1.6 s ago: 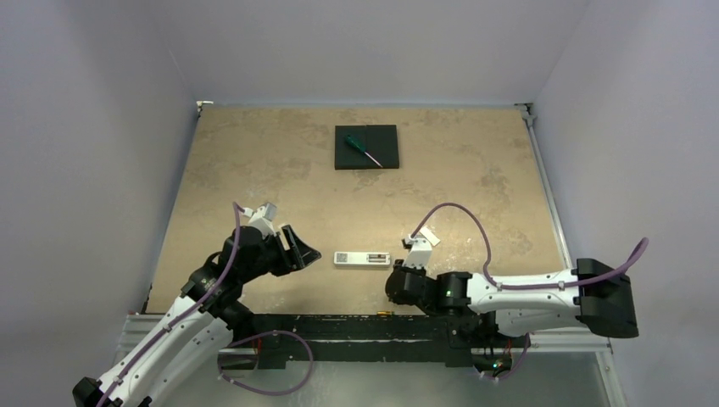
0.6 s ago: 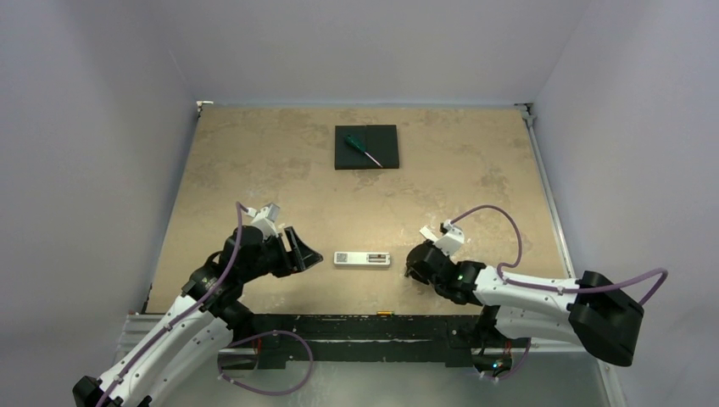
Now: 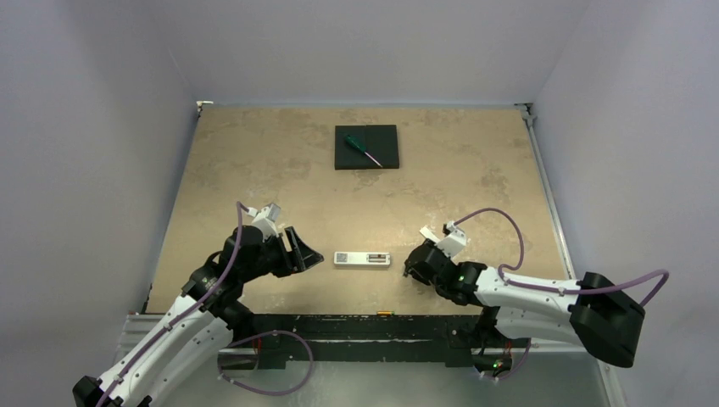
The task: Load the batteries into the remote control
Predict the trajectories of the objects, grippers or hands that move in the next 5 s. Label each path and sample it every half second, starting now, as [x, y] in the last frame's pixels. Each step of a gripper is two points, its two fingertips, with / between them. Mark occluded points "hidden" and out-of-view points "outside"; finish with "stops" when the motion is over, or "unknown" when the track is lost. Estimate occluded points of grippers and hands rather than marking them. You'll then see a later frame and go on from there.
robot's right gripper: [407, 261]/[414, 265] [402, 252]/[413, 254] [400, 253]/[414, 251] [416, 269]/[419, 269] [410, 277]/[410, 277] [403, 274]/[403, 274] [402, 272]/[402, 272] [400, 263]/[400, 263] [397, 255]/[398, 255] [395, 245]/[406, 243] [392, 234]/[408, 225]

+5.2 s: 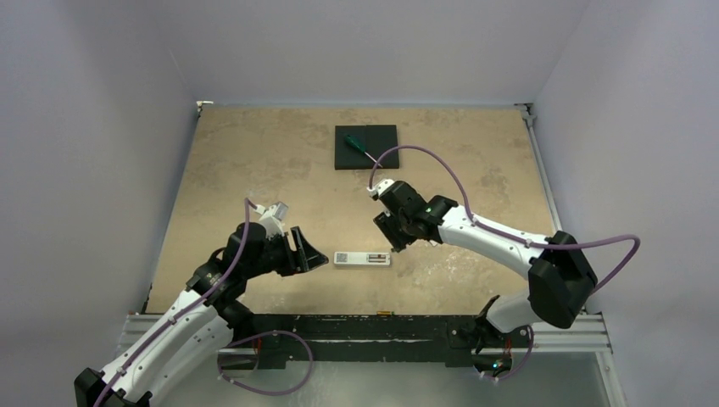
robot's left gripper: [314, 261]/[327, 259] [315, 262]/[328, 260] [315, 262]/[328, 261] [316, 263]/[329, 261] [316, 263]/[329, 261] [316, 263]/[329, 262] [317, 264]/[330, 262] [317, 265]/[330, 263] [317, 265]/[330, 263] [312, 261]/[327, 258] [298, 237]/[317, 237]
robot's right gripper: [395, 241]/[411, 229] [398, 251]/[409, 233] [398, 258]/[406, 241] [398, 257]/[404, 245] [400, 254]/[400, 253] [401, 252]/[402, 251] [403, 246]/[404, 245] [393, 254]/[393, 253] [391, 260]/[392, 259] [389, 258]/[389, 258] [386, 256]/[386, 255]

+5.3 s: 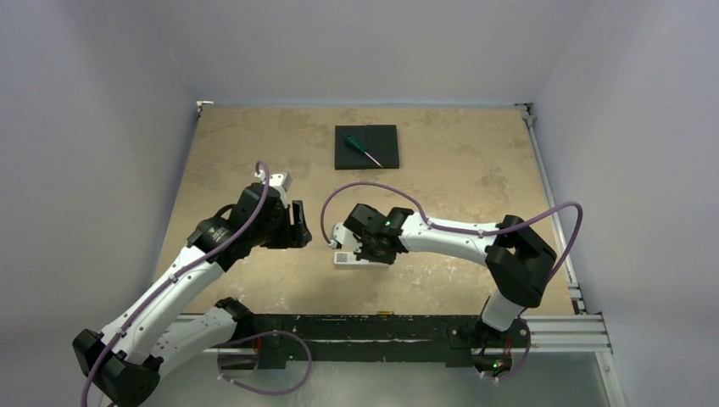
robot's left gripper: [290, 237]/[310, 237] [290, 237]/[309, 237] [290, 239]/[309, 239] [290, 239]/[310, 239] [290, 239]/[310, 239] [290, 239]/[310, 239] [290, 239]/[310, 239] [290, 239]/[310, 239] [299, 246]/[318, 245] [312, 252]/[330, 251] [320, 259]/[337, 257]
robot's right gripper: [384, 256]/[384, 255] [385, 260]/[385, 259] [384, 260]/[384, 257] [384, 259]/[385, 257] [385, 259]/[385, 255] [384, 260]/[385, 255] [385, 259]/[386, 253] [379, 252]/[381, 246] [378, 253]/[383, 247] [382, 246]/[393, 242] [390, 242]/[400, 240]

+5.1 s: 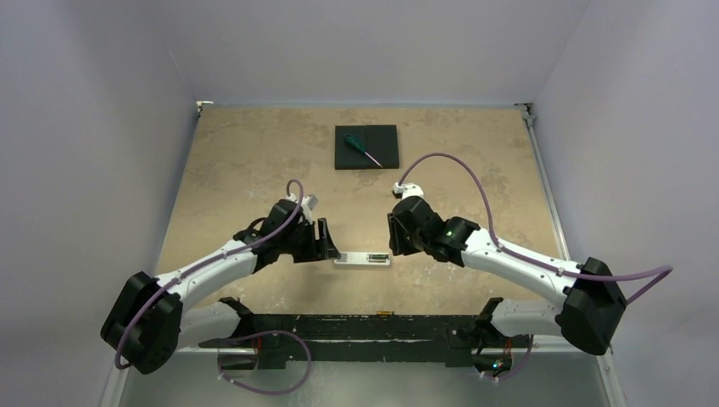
robot's right gripper: [390, 244]/[400, 242] [388, 248]/[398, 246] [386, 248]/[395, 247] [384, 252]/[391, 251] [384, 254]/[389, 254] [383, 254]/[386, 254] [383, 255]/[385, 255] [381, 256]/[384, 255] [380, 257]/[384, 255] [379, 256]/[384, 255] [376, 251]/[384, 249]

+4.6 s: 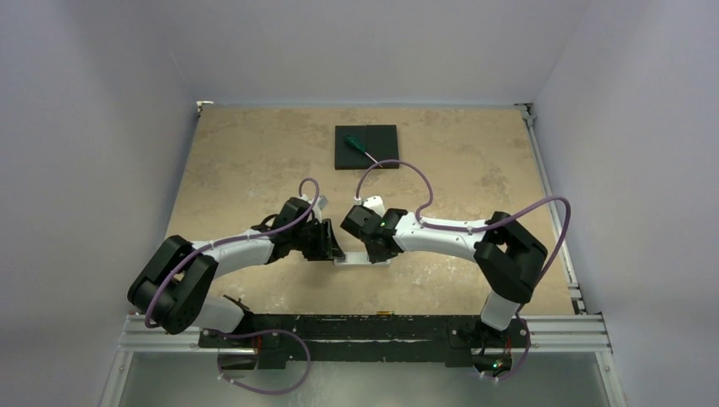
robot's left gripper: [337, 258]/[344, 257] [336, 261]/[343, 260] [337, 241]/[348, 240] [351, 238]/[351, 238] [354, 247]/[354, 247] [353, 253]/[353, 253] [353, 265]/[353, 265] [360, 275]/[360, 275] [376, 283]/[376, 283] [388, 280]/[388, 280] [398, 268]/[398, 268]
robot's right gripper: [378, 257]/[384, 255] [378, 252]/[385, 251] [386, 269]/[386, 269] [380, 276]/[380, 276] [373, 273]/[373, 273] [372, 265]/[372, 265] [373, 263]/[373, 263] [374, 259]/[374, 259] [393, 251]/[393, 251] [401, 252]/[402, 252] [407, 264]/[409, 263]

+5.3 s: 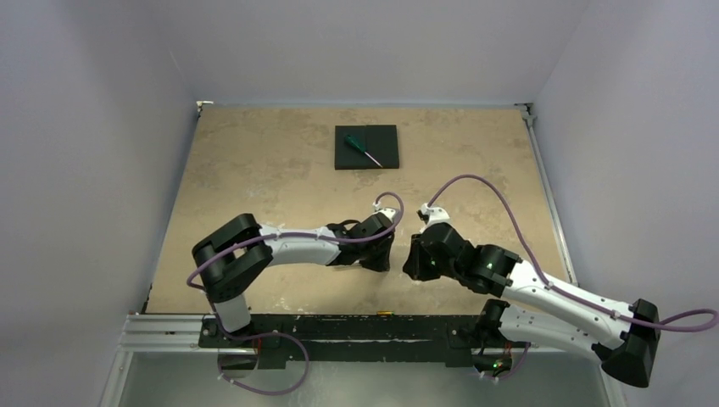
robot's left gripper: [390, 268]/[390, 268] [379, 254]/[381, 254] [346, 253]/[357, 255] [330, 253]/[346, 257] [322, 258]/[338, 261] [320, 260]/[336, 263] [320, 261]/[336, 264] [315, 261]/[332, 265] [315, 262]/[332, 265] [310, 267]/[326, 267] [304, 264]/[319, 263]
robot's right gripper: [403, 268]/[407, 267] [392, 280]/[402, 277] [386, 304]/[397, 297] [378, 313]/[390, 300] [380, 317]/[390, 304] [383, 317]/[388, 310] [383, 313]/[385, 310] [381, 311]/[382, 309] [375, 304]/[377, 302] [365, 287]/[367, 285] [358, 268]/[359, 265]

